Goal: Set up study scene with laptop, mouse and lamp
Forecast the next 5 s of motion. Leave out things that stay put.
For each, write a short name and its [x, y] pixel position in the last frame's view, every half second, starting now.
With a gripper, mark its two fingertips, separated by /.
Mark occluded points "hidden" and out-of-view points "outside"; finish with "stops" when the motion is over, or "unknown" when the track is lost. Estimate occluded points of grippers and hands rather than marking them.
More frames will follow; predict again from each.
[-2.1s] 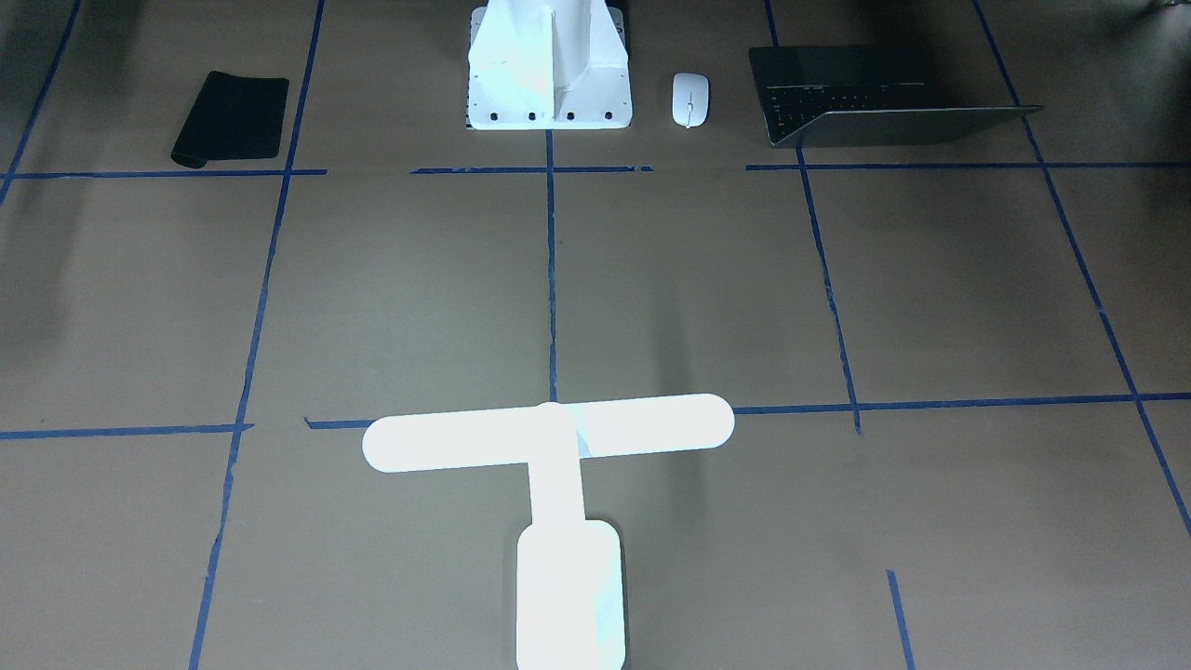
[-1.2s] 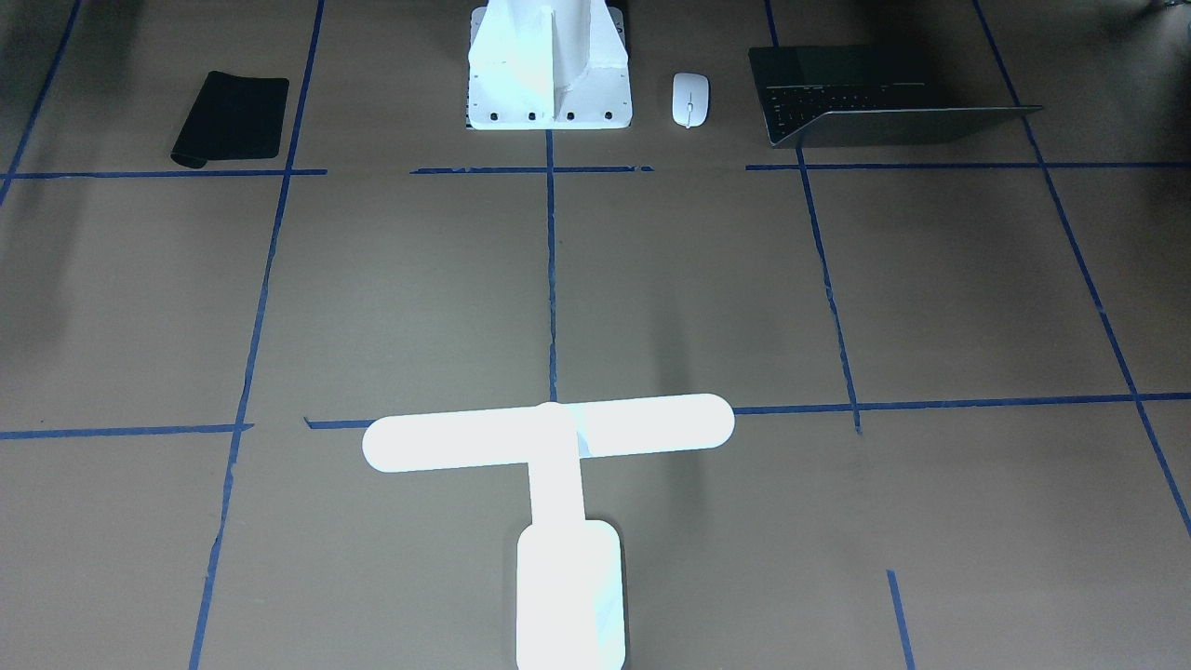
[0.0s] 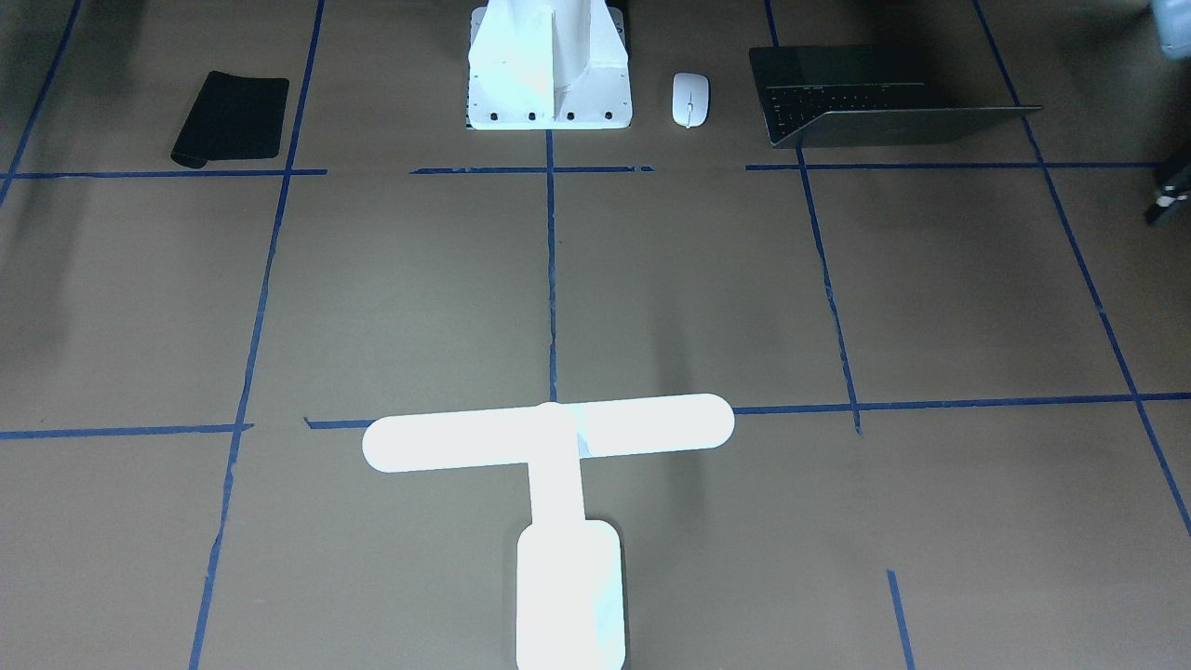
gray laptop: [878, 97] [878, 97] [878, 97] [878, 97] [861, 90] [841, 83] [822, 107] [803, 139] [787, 189] [752, 256] [708, 323]
white mouse: [690, 99] [690, 99] [690, 99] [690, 99] [690, 99] [690, 99] [673, 100] [653, 102] stops
robot's left gripper: outside/[1152, 221] [1081, 227]/[1020, 182] [980, 165]/[935, 110] [921, 140]/[888, 84] [904, 130]/[881, 87] [879, 105]/[876, 97] [866, 103]/[864, 97] [856, 125]/[855, 121] [812, 166]/[811, 162] [751, 241]/[751, 237] [679, 330]/[679, 326]

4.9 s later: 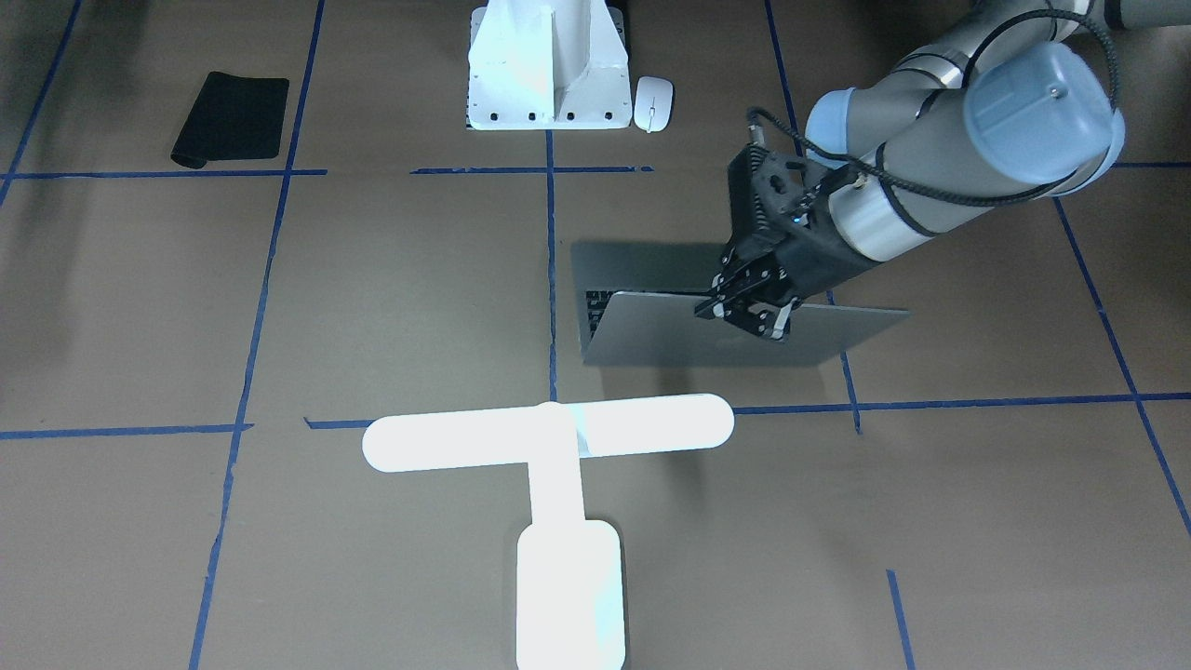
gray laptop: [722, 309] [672, 357] [651, 363] stops
robot's left gripper: [702, 308]/[702, 304] [624, 363]/[624, 359] [611, 377]/[611, 367] [679, 349]/[677, 312] [805, 314]/[792, 268] [929, 299]/[889, 235] [1036, 275]/[964, 234] [1115, 240]/[1039, 220] [1145, 229]/[1068, 212] stops
robot's right gripper: outside outside outside outside outside outside outside [18, 199]/outside [120, 163]/[60, 169] [203, 160]/[147, 163] [204, 151]/[153, 157]

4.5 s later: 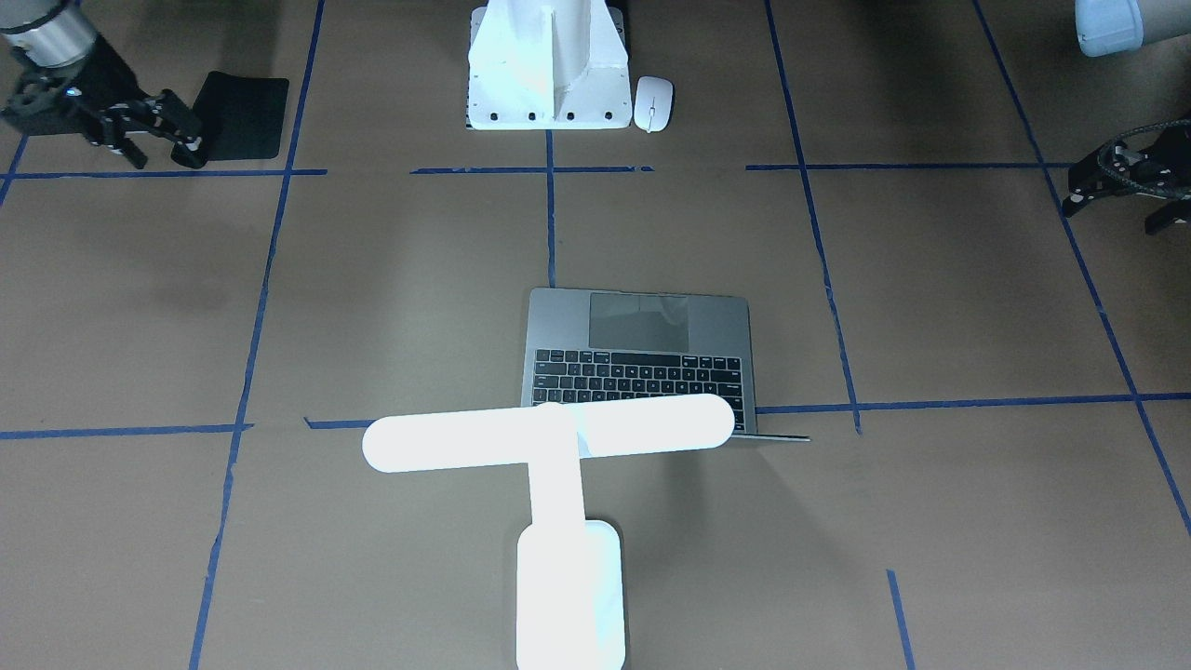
black mouse pad: [233, 119] [233, 119] [233, 119] [234, 120] [237, 121] [257, 139] [298, 184] [343, 243] [388, 301] [414, 350] [403, 372]
robot's right gripper: [204, 160]/[148, 163] [203, 151]/[152, 157] [199, 139]/[152, 148] [207, 135]/[170, 144] [197, 141]/[192, 143] [213, 149]/[213, 149] [255, 190]/[254, 191] [315, 254]/[315, 255] [357, 309]/[356, 309] [376, 359]/[376, 359] [364, 389]/[364, 389]

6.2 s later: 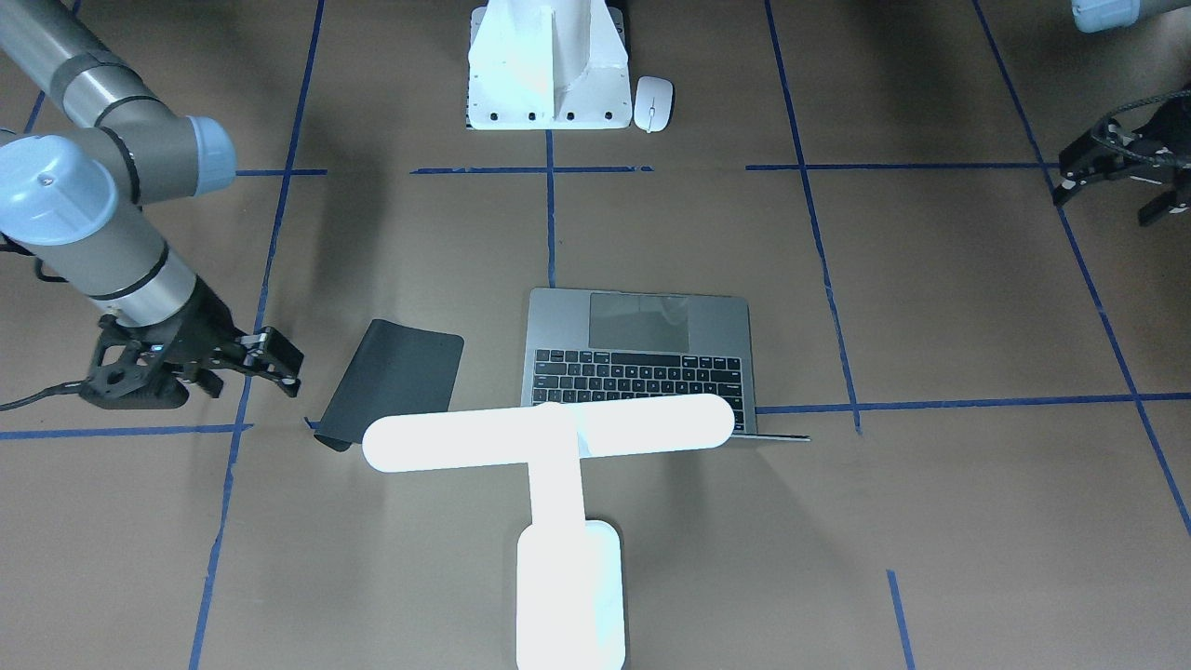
robot's left gripper: [1135, 218]/[1056, 199] [995, 205]/[922, 186] [872, 183]/[804, 171] [773, 146]/[713, 136] [722, 100]/[667, 90] [699, 76]/[646, 65] [685, 87]/[633, 77] [680, 97]/[628, 89] stops
robot's right gripper: [296, 387]/[226, 388] [121, 352]/[30, 368] outside outside outside stops

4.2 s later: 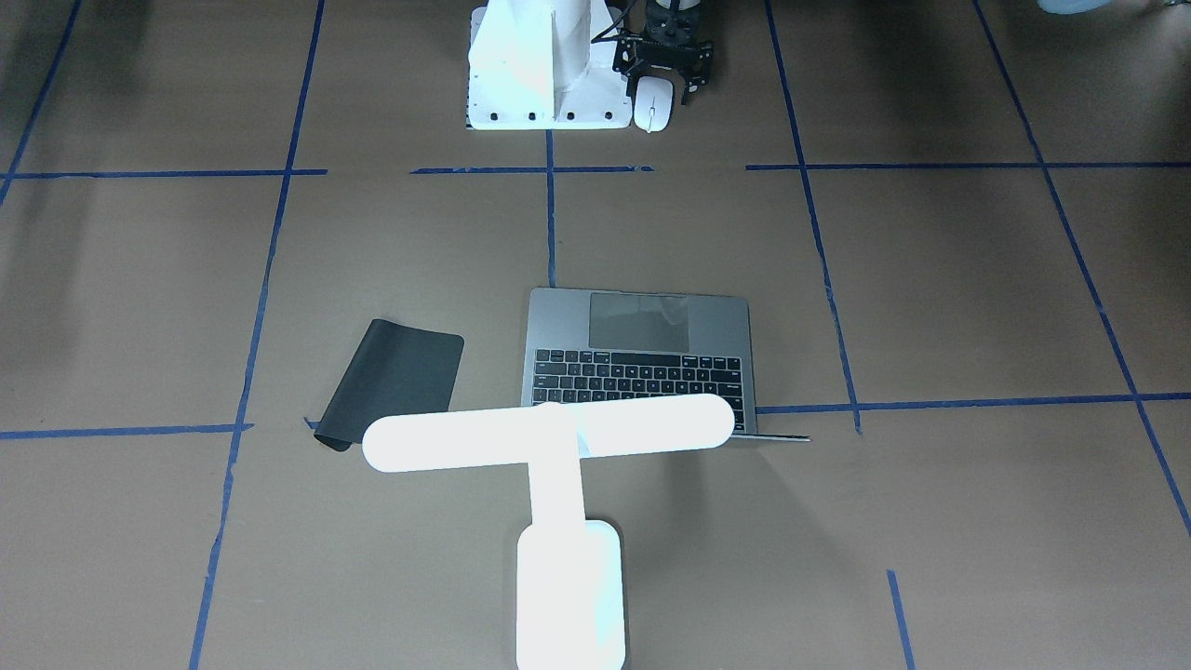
white mouse: [653, 102] [653, 102] [653, 102] [653, 101] [652, 100] [652, 101] [650, 118] [603, 161] [557, 204] [482, 265] [412, 321]
robot's left gripper: [682, 100]/[631, 92] [680, 102]/[634, 96] [680, 102]/[634, 95] [680, 102]/[634, 95] [673, 103]/[637, 97] [670, 98]/[636, 93] [672, 116]/[636, 110] [650, 143]/[610, 136] [593, 197]/[552, 191] [500, 266]/[457, 262] [431, 320]/[386, 317]

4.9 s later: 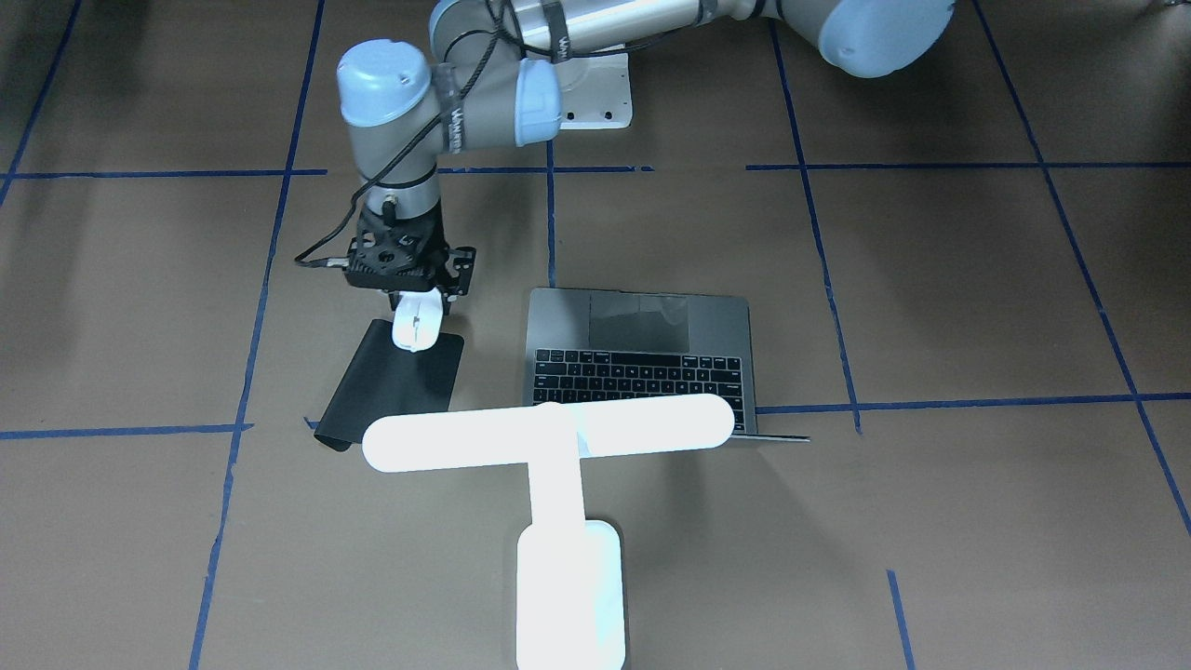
white mouse: [419, 314] [396, 336] [381, 353] stops
robot's left gripper: [447, 308]/[403, 305] [411, 338]/[367, 335] [406, 346]/[360, 344] [414, 342]/[344, 337] [502, 338]/[434, 331] [642, 288]/[575, 274] [827, 270]/[757, 249] [1082, 272]/[1001, 249] outside/[1146, 211] outside/[1183, 187] outside/[1185, 185]

